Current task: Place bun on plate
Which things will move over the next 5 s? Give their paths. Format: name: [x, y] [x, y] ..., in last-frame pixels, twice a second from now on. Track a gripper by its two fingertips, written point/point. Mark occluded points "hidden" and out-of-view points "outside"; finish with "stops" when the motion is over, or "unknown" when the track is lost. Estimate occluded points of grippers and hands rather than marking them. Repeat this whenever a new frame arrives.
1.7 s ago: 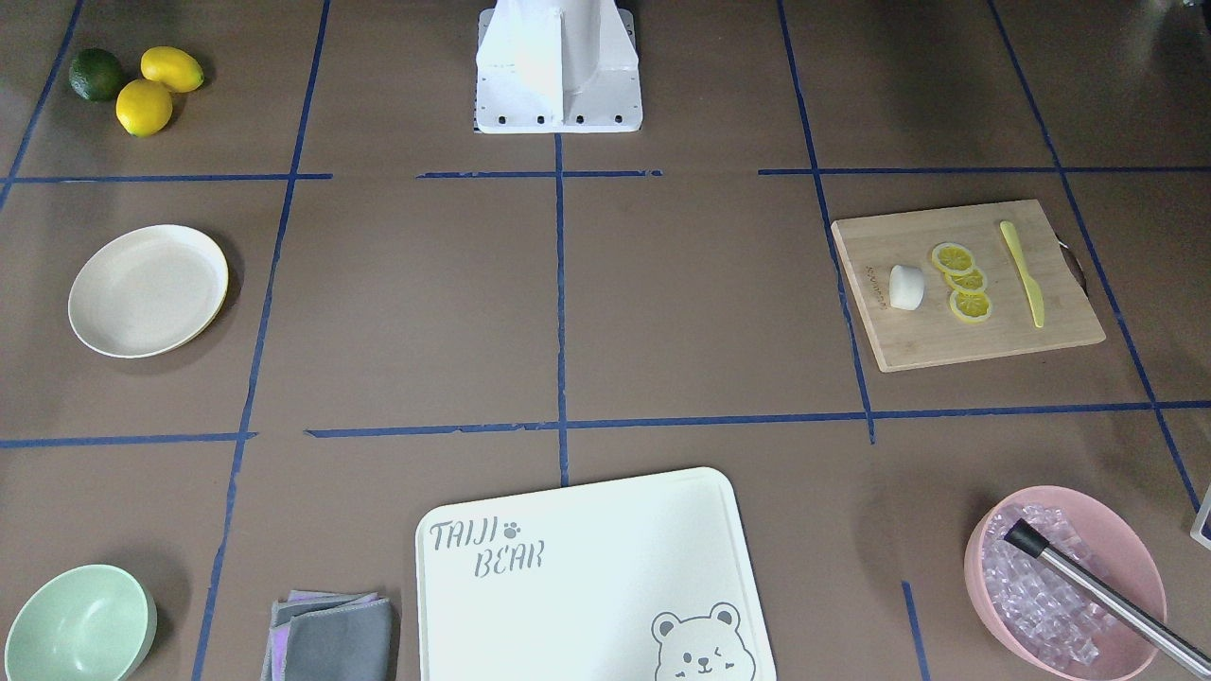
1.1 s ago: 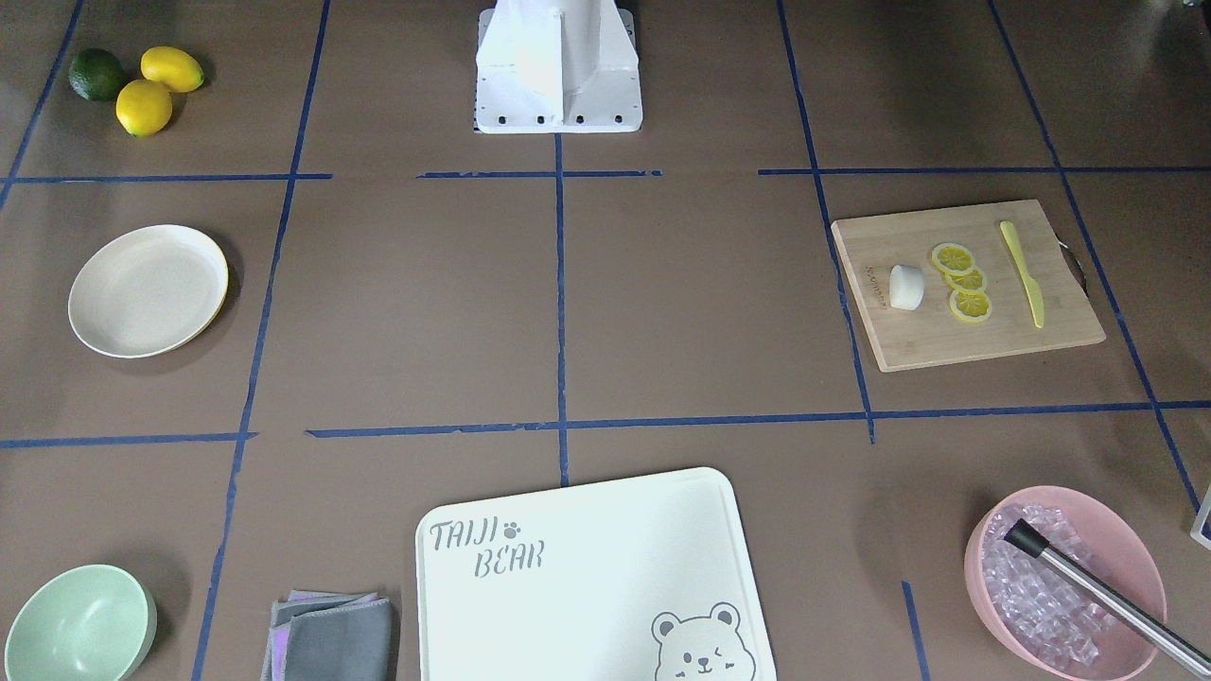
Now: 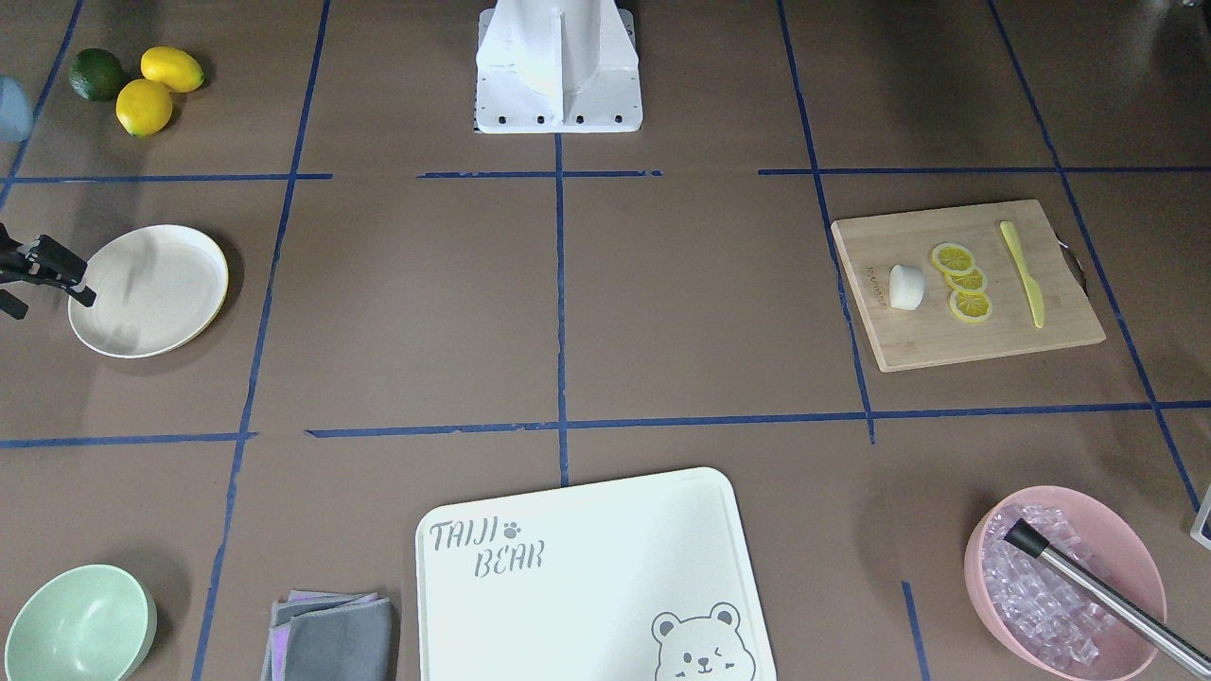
round white plate: [149, 289] [152, 289] [158, 290] [252, 294] [346, 298] [431, 299] [488, 293] [545, 286] [562, 284] stops
robot's left gripper: outside outside outside outside outside outside outside outside outside outside/[1195, 172] [1190, 207]/[1119, 195]
robot's right gripper: [91, 303]/[28, 315] [116, 294]/[57, 306] [110, 298]/[86, 304] [127, 304]/[125, 304] [211, 313]/[209, 314] [375, 307]/[373, 308] [480, 289]/[477, 289] [495, 289]/[492, 289] [501, 288]/[459, 295] [378, 306]/[300, 318] [112, 322]/[16, 347]

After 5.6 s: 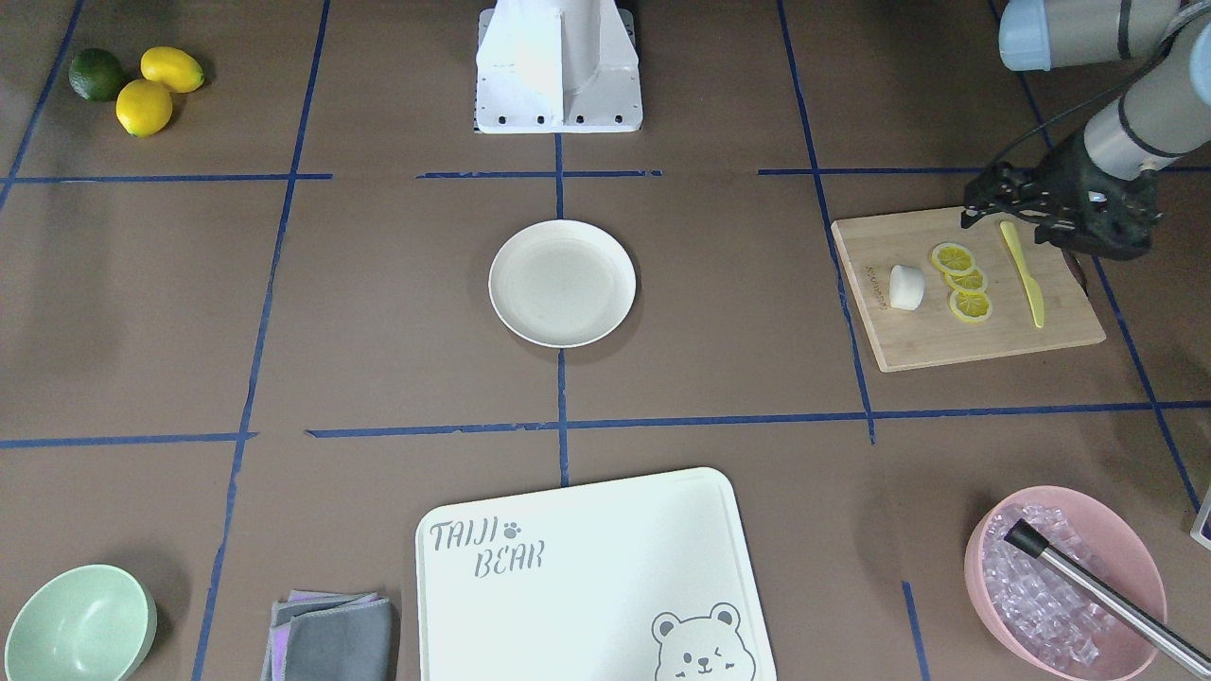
robot's left gripper: [1036, 237]/[968, 223] [967, 250]/[902, 238] [940, 293]/[878, 283] [940, 302]/[877, 293] [937, 300]/[879, 292] [922, 292]/[872, 285] [890, 281]/[882, 280] [825, 278]/[820, 278] [652, 268]/[647, 268] [584, 275]/[576, 275] [562, 277]/[553, 278]

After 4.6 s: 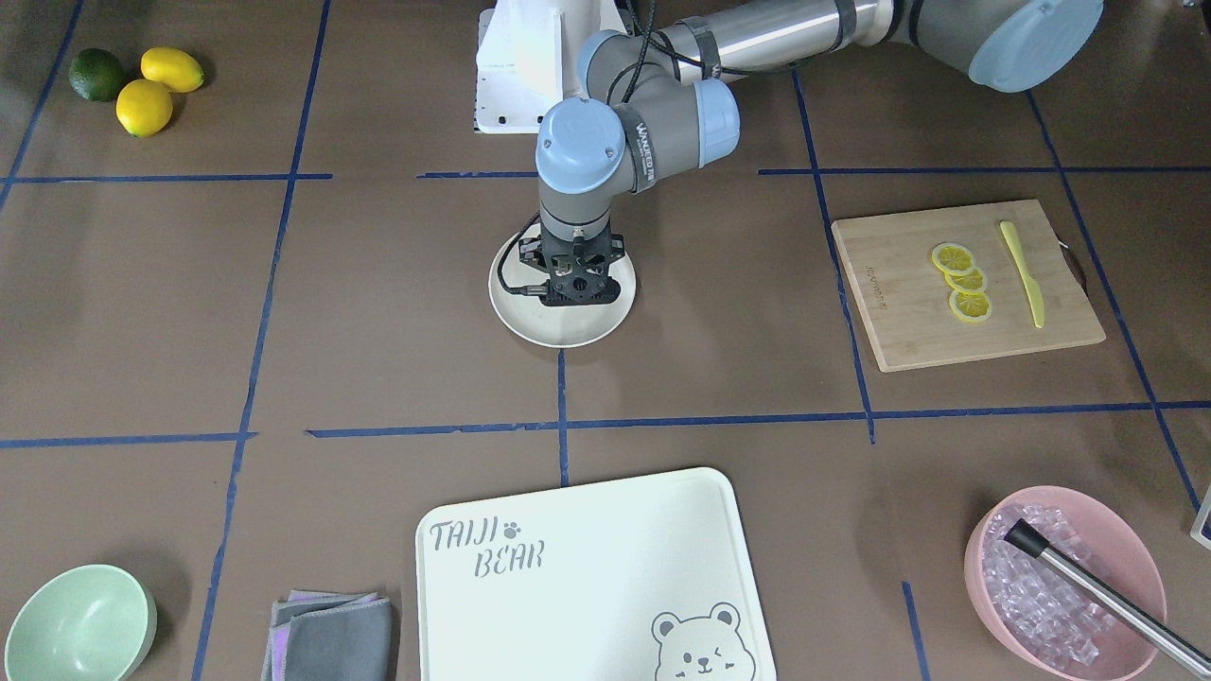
robot's left gripper: [575, 276]/[568, 276] [566, 278]/[548, 278] [582, 276]/[535, 278] [587, 275]/[530, 277] [593, 279]/[530, 281] [634, 291]/[569, 295] [732, 296]/[666, 294] [945, 314]/[874, 302] outside/[1154, 281] outside outside

